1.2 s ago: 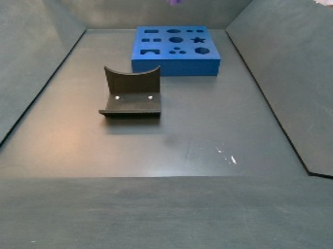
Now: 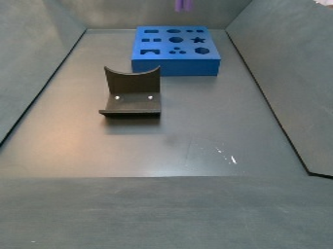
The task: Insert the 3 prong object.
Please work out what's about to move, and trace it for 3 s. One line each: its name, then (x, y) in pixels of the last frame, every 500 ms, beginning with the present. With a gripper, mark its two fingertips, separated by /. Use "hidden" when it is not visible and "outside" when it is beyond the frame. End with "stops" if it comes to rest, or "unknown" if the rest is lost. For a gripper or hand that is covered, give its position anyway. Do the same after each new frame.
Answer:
purple three-prong peg: (183, 5) (185, 11) (188, 17) (185, 22) (179, 24) (176, 27) (176, 31)
robot gripper: outside outside outside outside (165, 0)/(187, 4) (166, 8)/(187, 12) (166, 21)/(187, 26)

